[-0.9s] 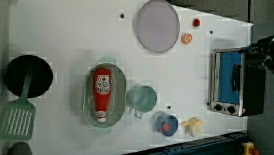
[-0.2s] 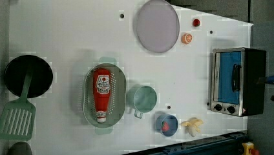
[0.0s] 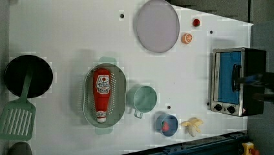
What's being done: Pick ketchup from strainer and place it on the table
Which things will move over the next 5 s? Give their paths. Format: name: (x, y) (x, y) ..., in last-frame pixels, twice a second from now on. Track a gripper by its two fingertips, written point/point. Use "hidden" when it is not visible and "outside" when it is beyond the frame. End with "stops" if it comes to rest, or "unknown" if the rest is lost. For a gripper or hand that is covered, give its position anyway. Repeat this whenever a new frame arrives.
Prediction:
red ketchup bottle: (102, 93) (102, 93) (102, 93) (102, 93) (102, 93) (102, 92) (101, 92) (112, 94) (138, 84) (174, 68) (212, 64)
black robot gripper: (237, 80)/(253, 96) (175, 91)/(196, 99) (134, 104)/(154, 108) (110, 100)/(127, 104) (104, 104)/(118, 105) (100, 99)/(113, 100) (96, 94)/(107, 95) (106, 96)/(117, 97) (131, 87)/(143, 90) (168, 70)/(180, 73) (209, 61)/(219, 65)

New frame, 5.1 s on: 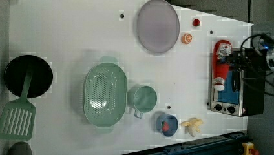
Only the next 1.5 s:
red ketchup bottle: (221, 64) (219, 75) (197, 79) (185, 81)
black robot gripper: (218, 60)/(228, 65) (215, 72)/(225, 76) (195, 78)/(204, 80) (183, 80)/(191, 82)

